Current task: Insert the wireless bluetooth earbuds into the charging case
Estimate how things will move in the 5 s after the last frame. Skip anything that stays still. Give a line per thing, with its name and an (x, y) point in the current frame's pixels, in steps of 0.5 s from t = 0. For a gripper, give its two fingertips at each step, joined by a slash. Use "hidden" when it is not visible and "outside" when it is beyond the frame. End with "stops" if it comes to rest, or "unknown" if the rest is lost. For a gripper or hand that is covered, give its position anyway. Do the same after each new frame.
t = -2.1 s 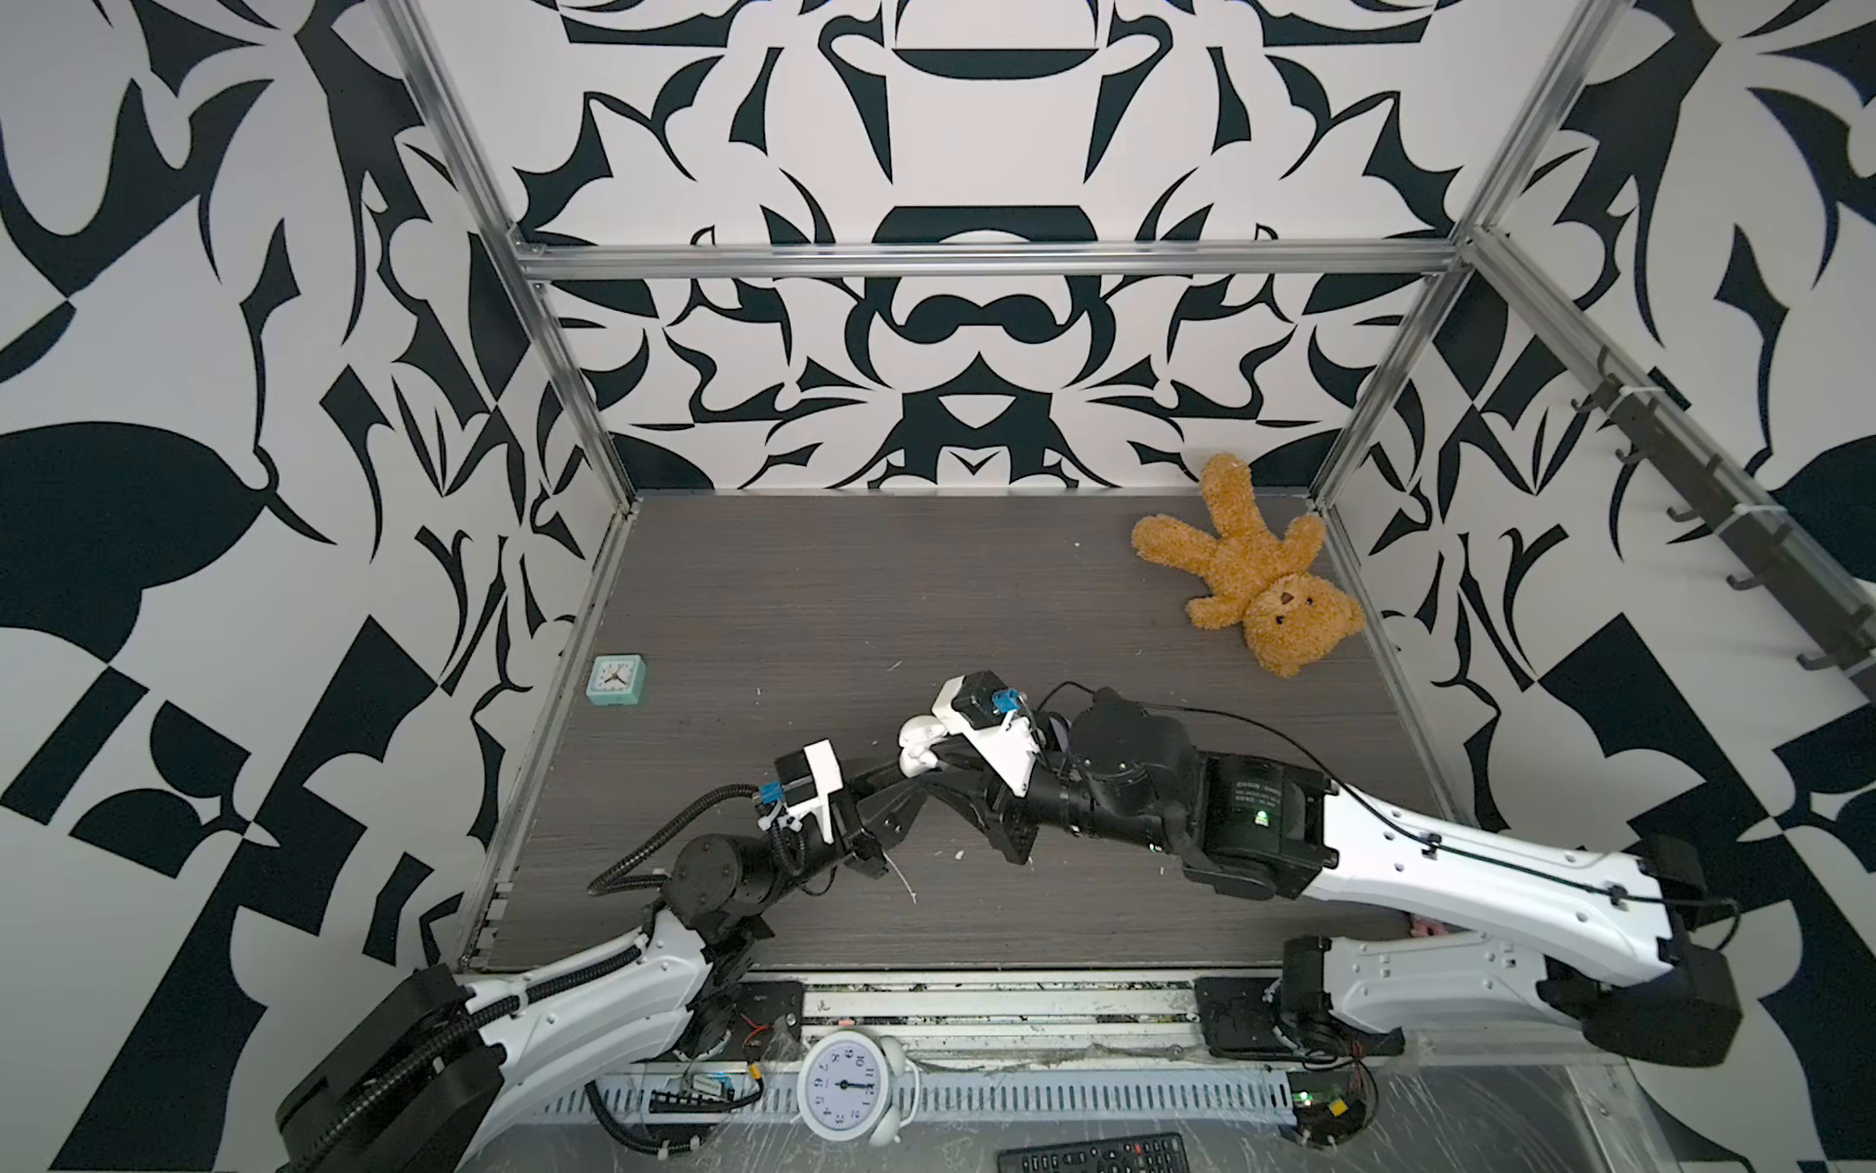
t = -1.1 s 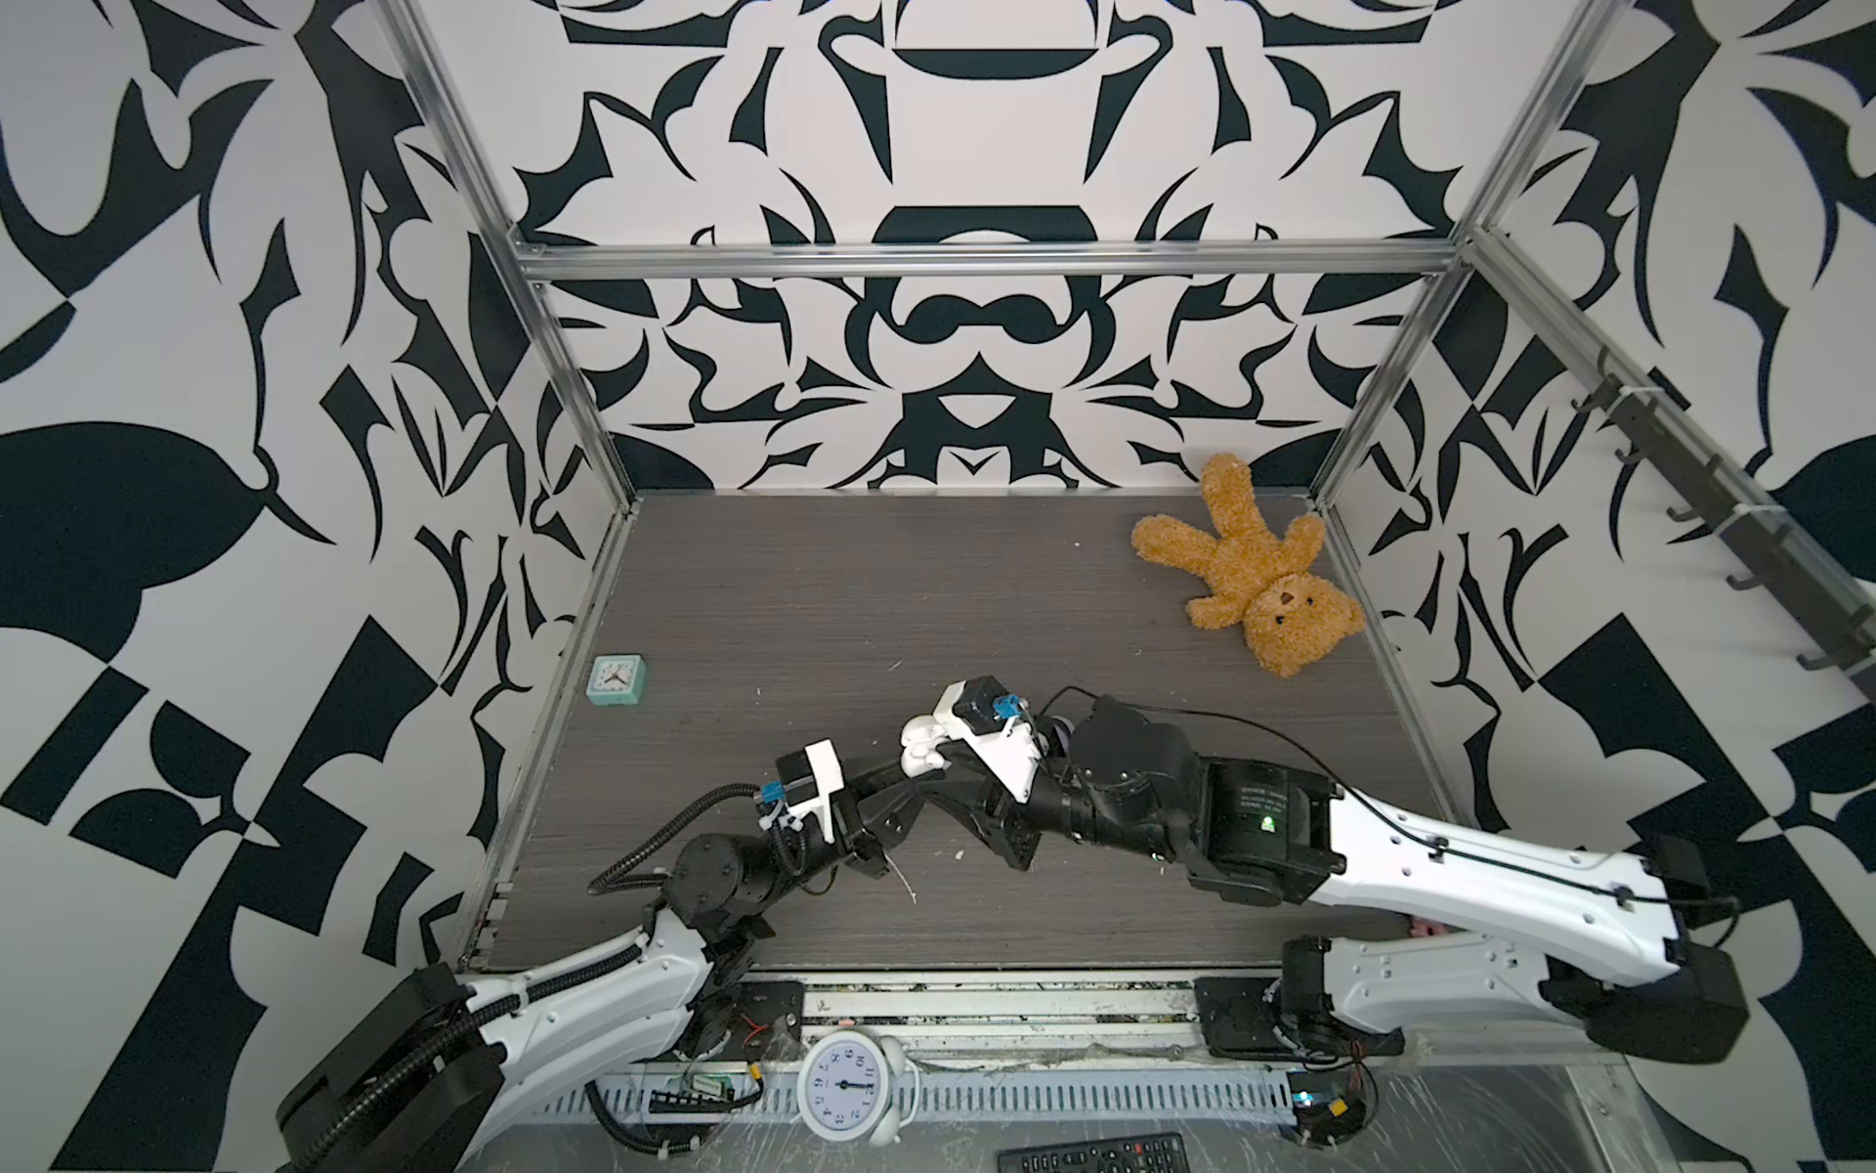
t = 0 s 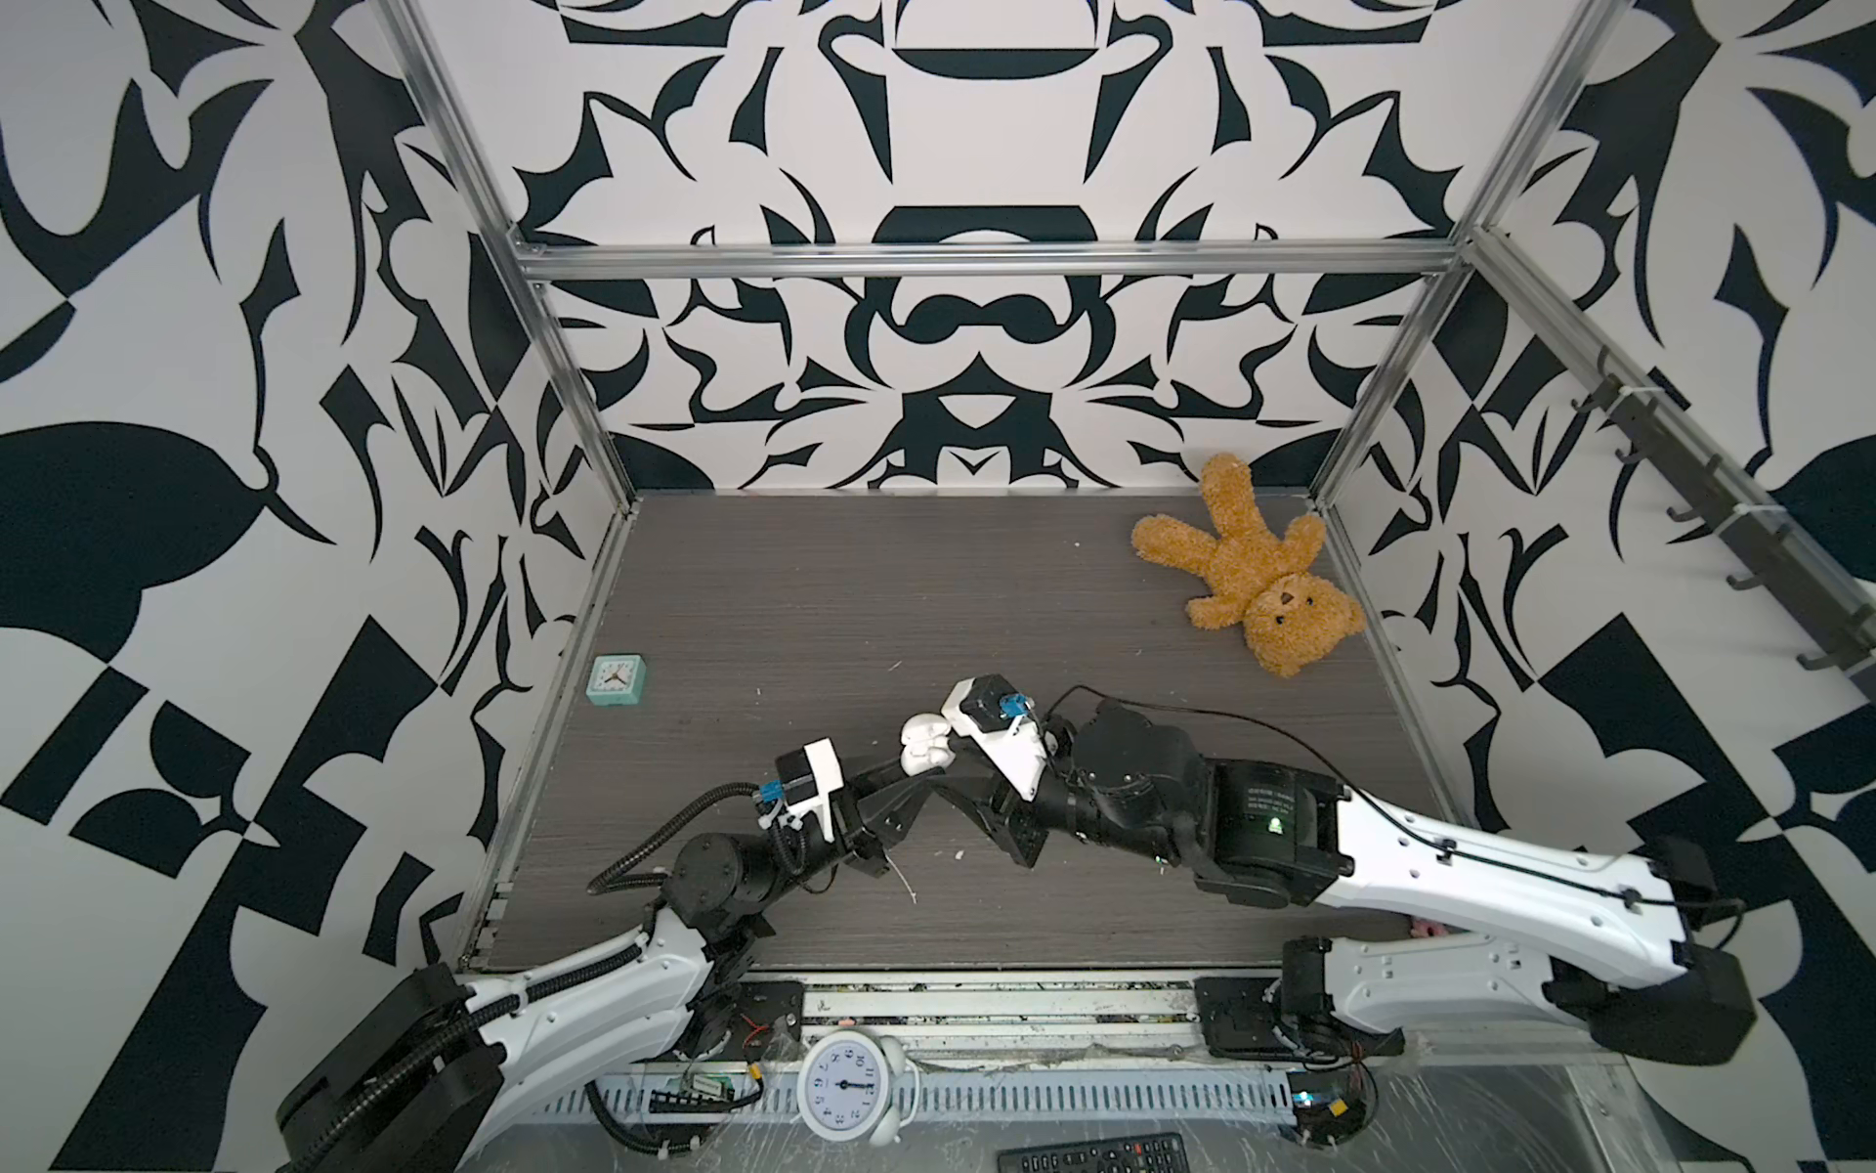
robot's right gripper: (928, 785)/(949, 750) (928, 803)/(947, 768) (940, 805)/(963, 759) (939, 798)/(975, 723) (921, 791)/(954, 721) (920, 793)/(953, 727) (927, 810)/(956, 738) (919, 825)/(947, 750) (915, 839)/(942, 761) (906, 845)/(934, 767) (895, 837)/(924, 759)

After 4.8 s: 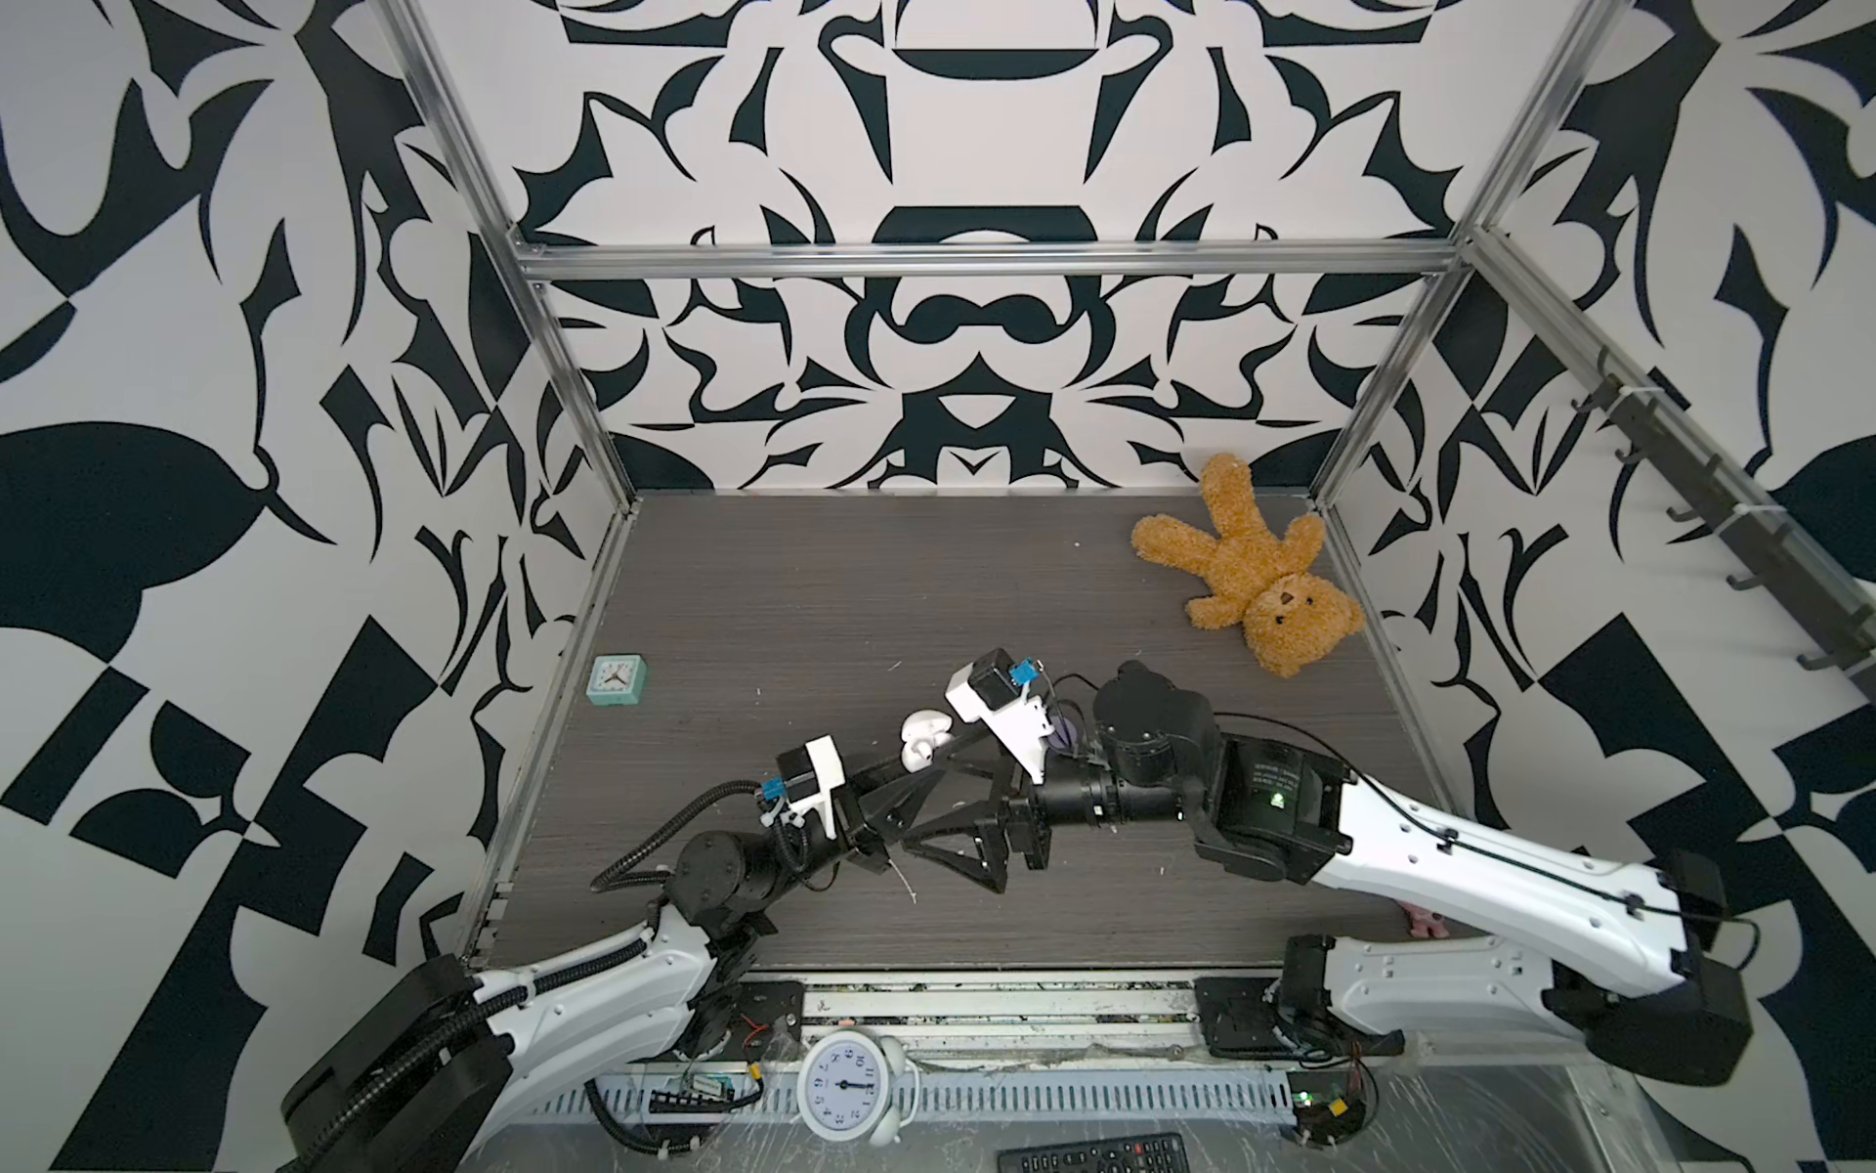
white earbud charging case: (926, 739) (930, 741) (940, 745) (945, 752) (940, 745) (897, 677) (872, 675) (882, 694) (880, 708) stops
robot's left gripper: (931, 743)/(941, 762) (932, 744)/(942, 763) (944, 749)/(952, 769) (947, 754)/(953, 774) (941, 738)/(949, 757) (914, 670)/(927, 675) (867, 690)/(879, 684) (883, 704)/(895, 696) (880, 720)/(892, 712) (871, 732)/(895, 716) (859, 731)/(893, 711)
robot's right gripper: (904, 841)/(932, 762) (901, 838)/(930, 758) (932, 748)/(972, 682) (916, 779)/(939, 722) (970, 795)/(981, 726) (1010, 645)/(1086, 621) (1023, 683)/(1096, 678) (1025, 696)/(1095, 692) stops

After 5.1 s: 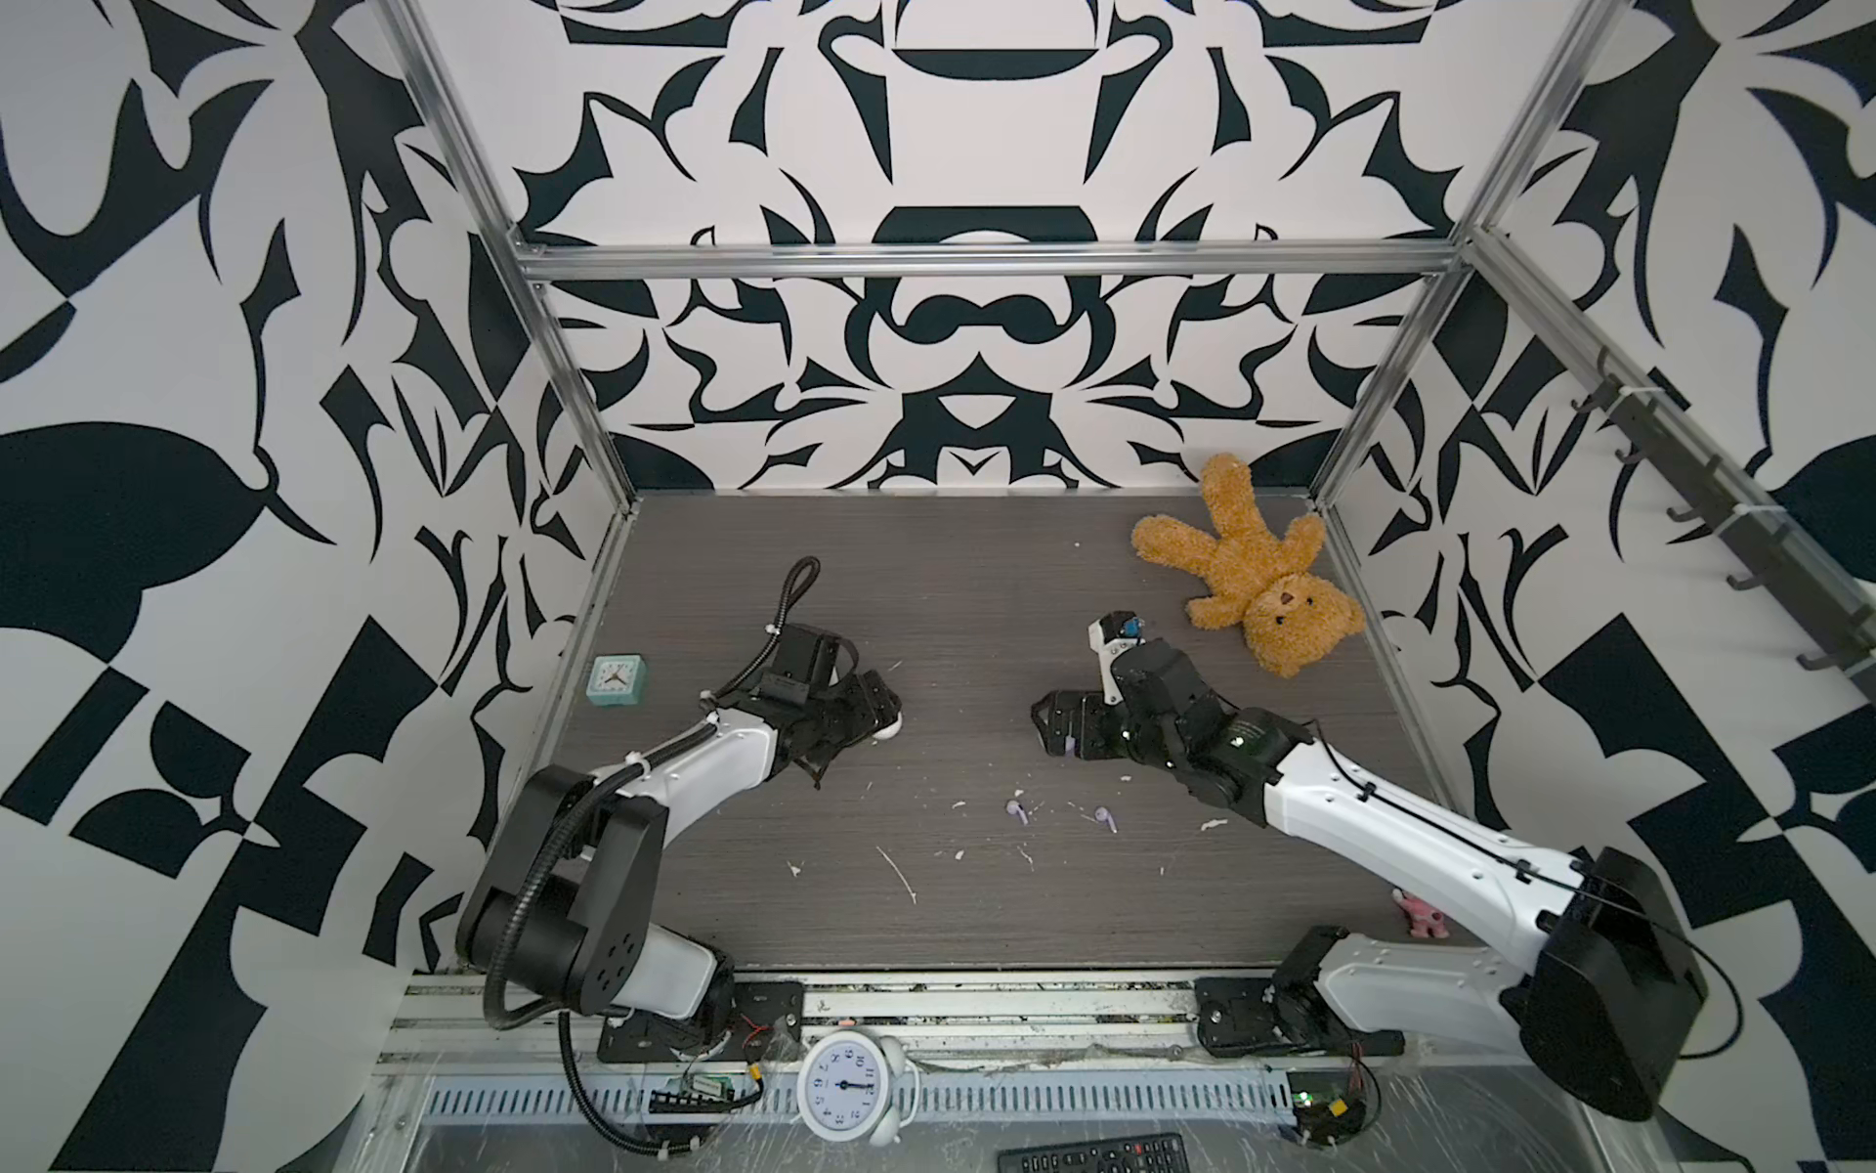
robot's left gripper: (852, 728)/(897, 701) (821, 660)/(888, 633) (811, 669)/(883, 657) (801, 672)/(876, 664) (816, 732)/(886, 704) (912, 745)/(988, 718) (1000, 751)/(1068, 721) (1020, 745)/(1078, 717) (1031, 742)/(1084, 719) (1033, 750)/(1077, 732) (1034, 747)/(1069, 736)
robot's right gripper: (1033, 711)/(1103, 709) (1052, 721)/(1128, 714) (1055, 725)/(1131, 715) (1048, 734)/(1123, 723) (1050, 733)/(1126, 721) (1103, 710)/(1187, 701) (1170, 716)/(1261, 710) (1175, 728)/(1264, 721) stops

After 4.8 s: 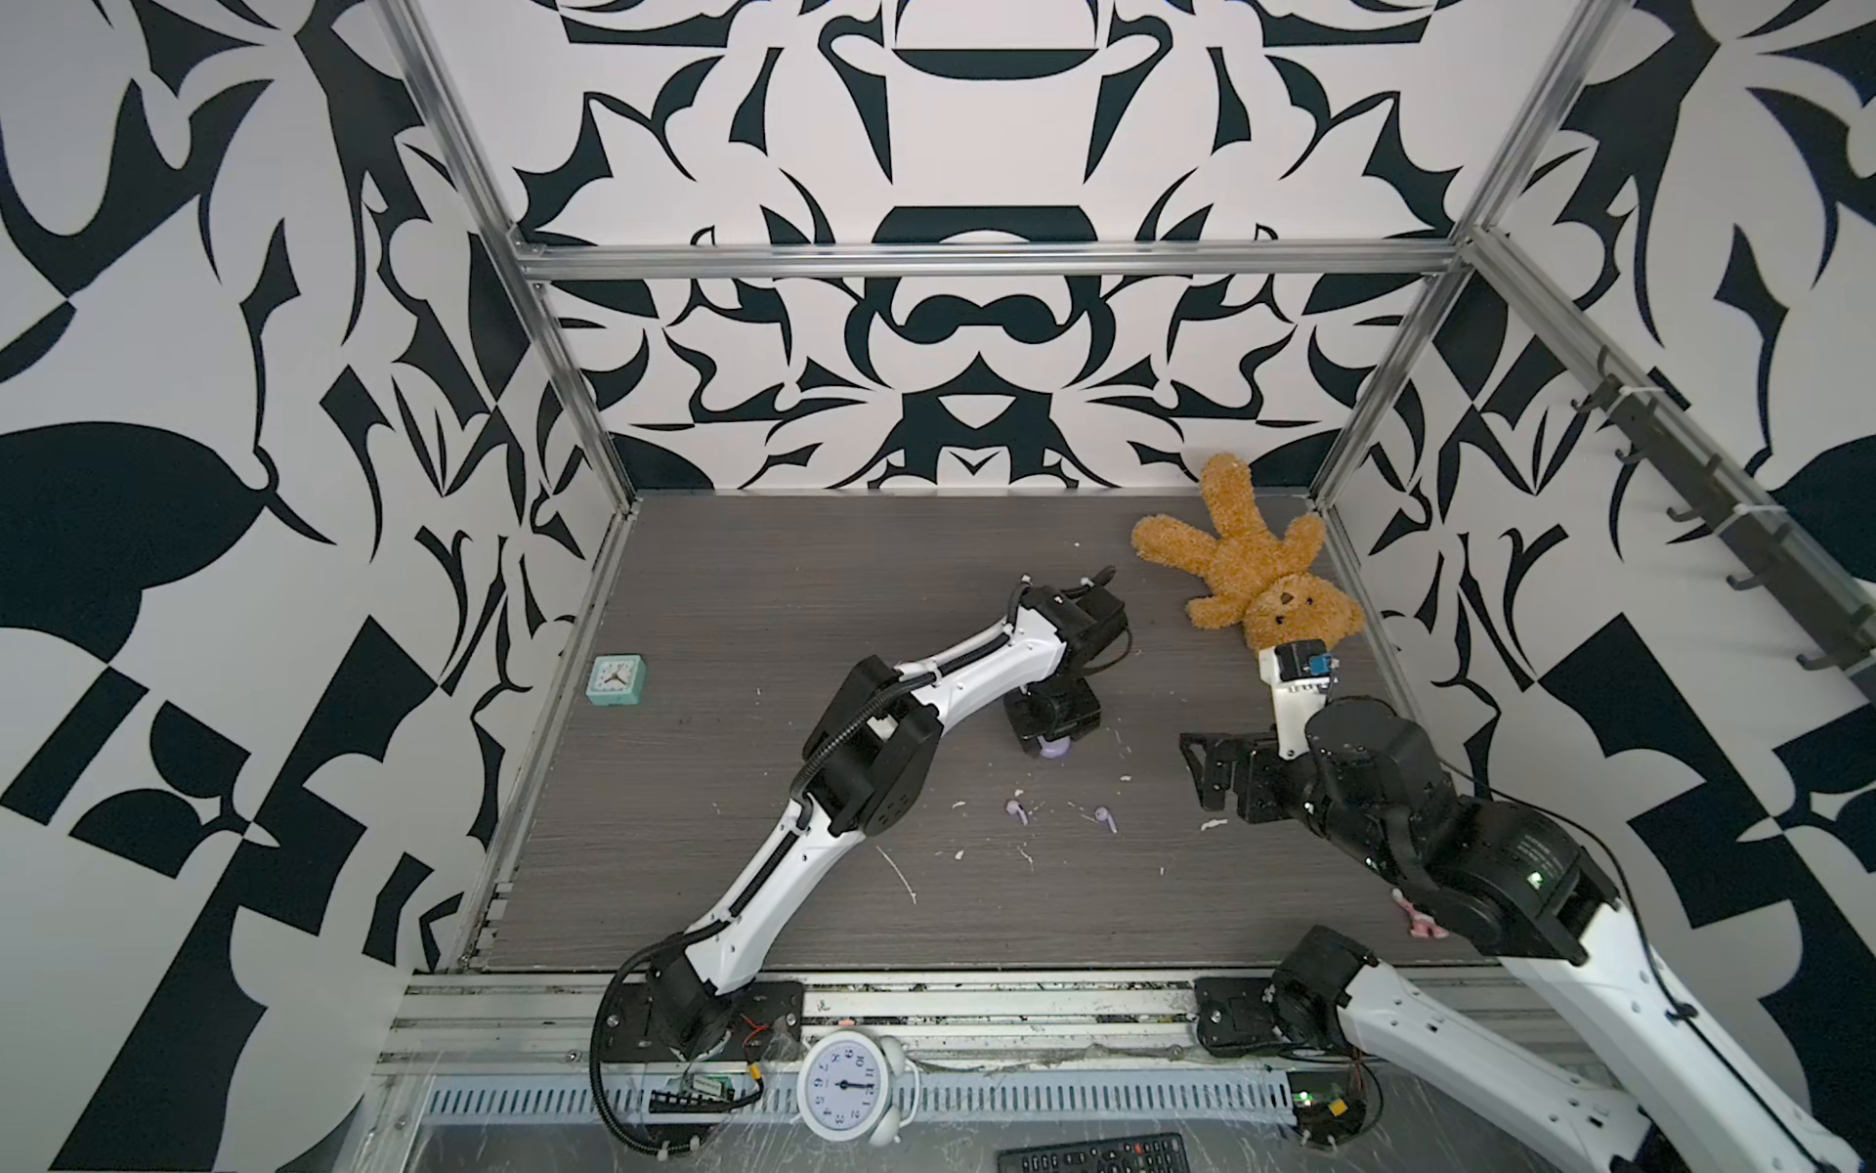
purple earbud charging case: (1052, 739) (1041, 721) hidden hidden (990, 788) (988, 771) (989, 771) (991, 770) (993, 764) (994, 760) (1004, 754)
robot's left gripper: (1035, 751)/(1072, 737) (1022, 728)/(1059, 725) (980, 727)/(1018, 740) (983, 763)/(1009, 798) (973, 764)/(992, 808) (969, 746)/(991, 787) (972, 749)/(993, 791) (966, 754)/(987, 795) (961, 753)/(983, 794) (974, 743)/(998, 783) (972, 745)/(997, 786)
robot's right gripper: (1179, 740)/(1265, 731) (1160, 744)/(1243, 736) (1116, 748)/(1190, 738) (1048, 741)/(1109, 728) (1013, 749)/(1052, 739) (993, 766)/(1021, 761) (979, 773)/(999, 769) stops

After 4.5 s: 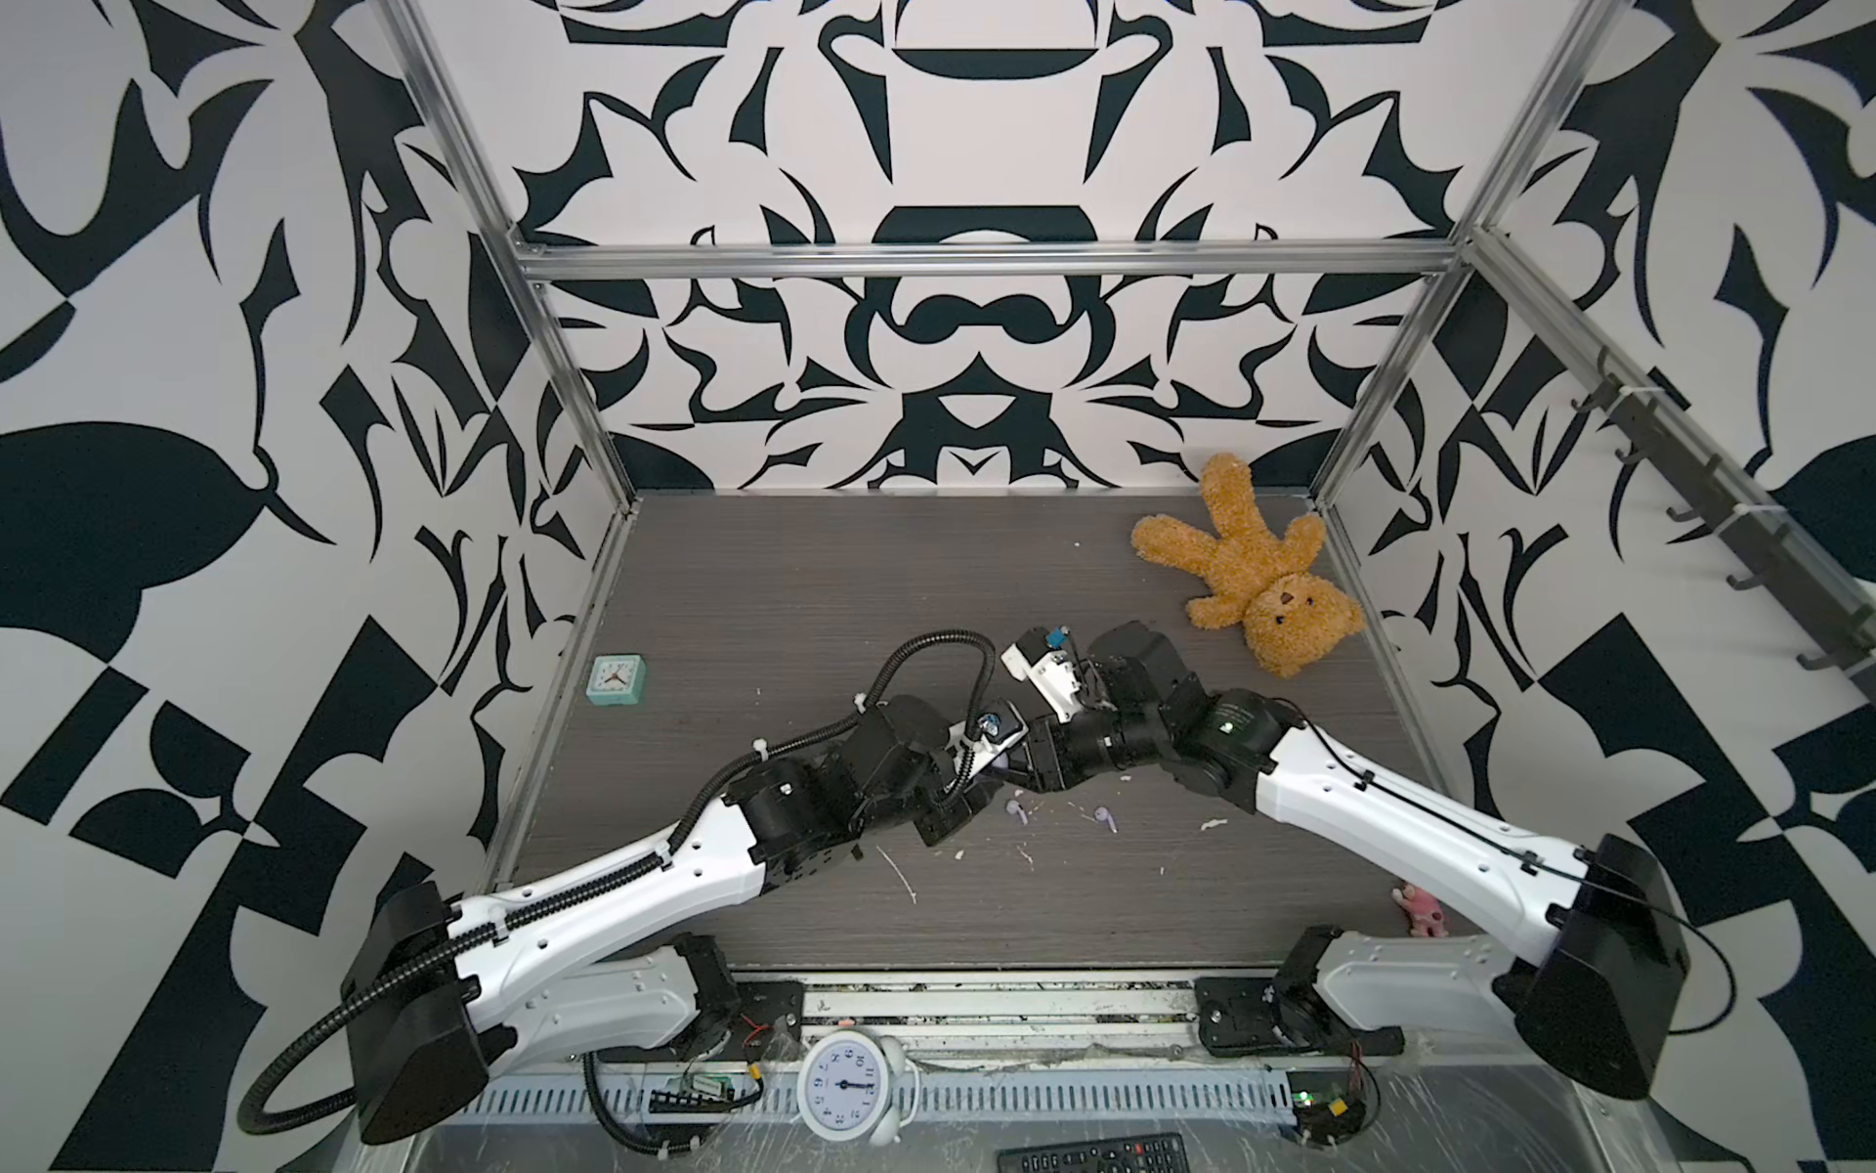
robot's left gripper: (974, 743)/(998, 783) (972, 745)/(997, 786) (974, 736)/(1011, 797) (946, 732)/(992, 816) (967, 758)/(979, 806) (993, 778)/(998, 801) (1001, 782)/(1002, 796) stops
robot's right gripper: (979, 768)/(996, 762) (977, 773)/(988, 769) (980, 770)/(990, 766) (1030, 749)/(1039, 743) (1028, 775)/(1031, 767) (1010, 775)/(1011, 769) (1004, 774)/(1005, 768) (1002, 777)/(1003, 771) (1000, 781)/(1001, 774) stops

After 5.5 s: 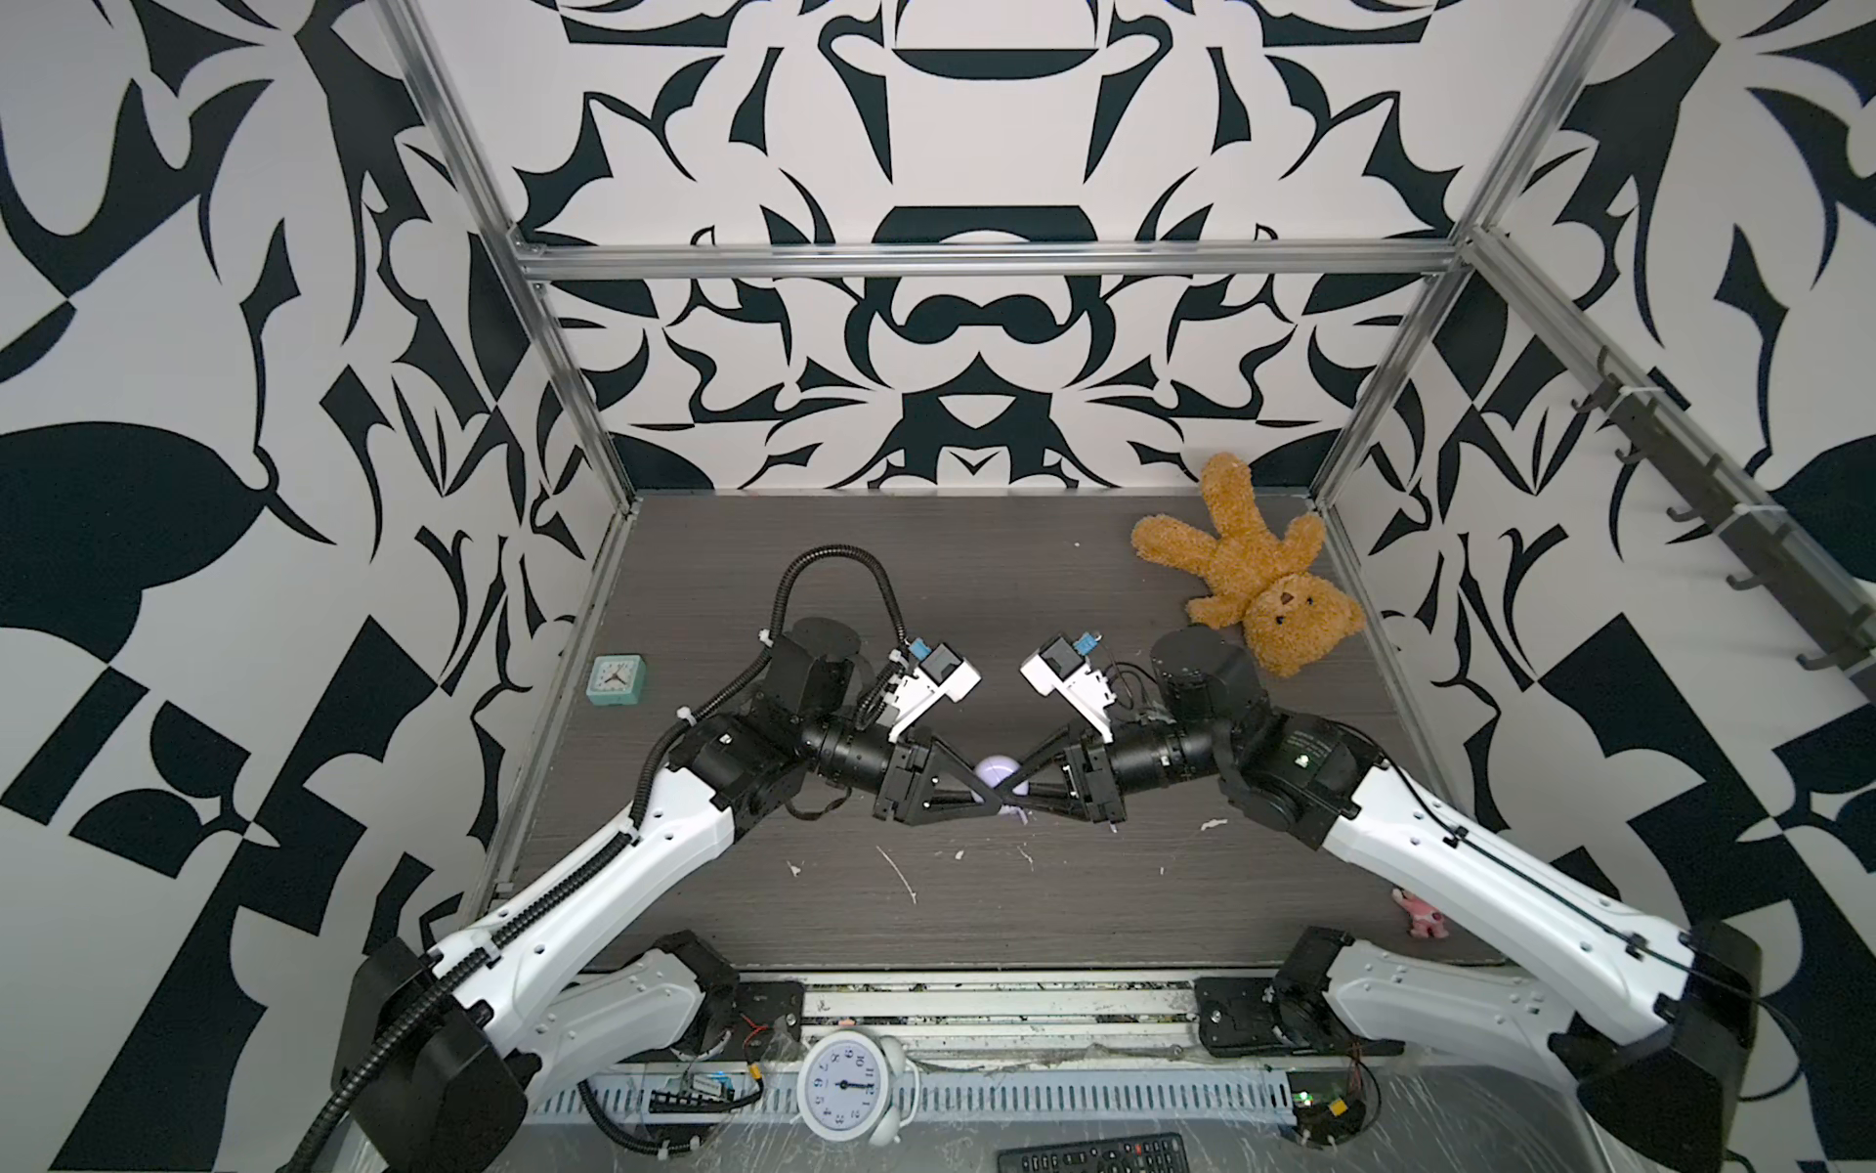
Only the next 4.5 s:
robot's left gripper: (995, 794)/(998, 805) (995, 795)/(997, 808) (995, 797)/(996, 808) (996, 796)/(996, 804) (995, 787)/(997, 795) (961, 765)/(965, 782) (956, 773)/(960, 792) (961, 782)/(965, 801) (965, 794)/(969, 813) (967, 798)/(970, 817)
robot's right gripper: (998, 794)/(1000, 785) (999, 794)/(1002, 785) (1004, 794)/(1006, 784) (1002, 793)/(1004, 784) (1002, 804)/(1009, 777) (1031, 812)/(1041, 755) (1000, 823)/(1023, 751) (989, 816)/(1022, 736) (980, 802)/(1018, 724) (977, 799)/(1017, 721)

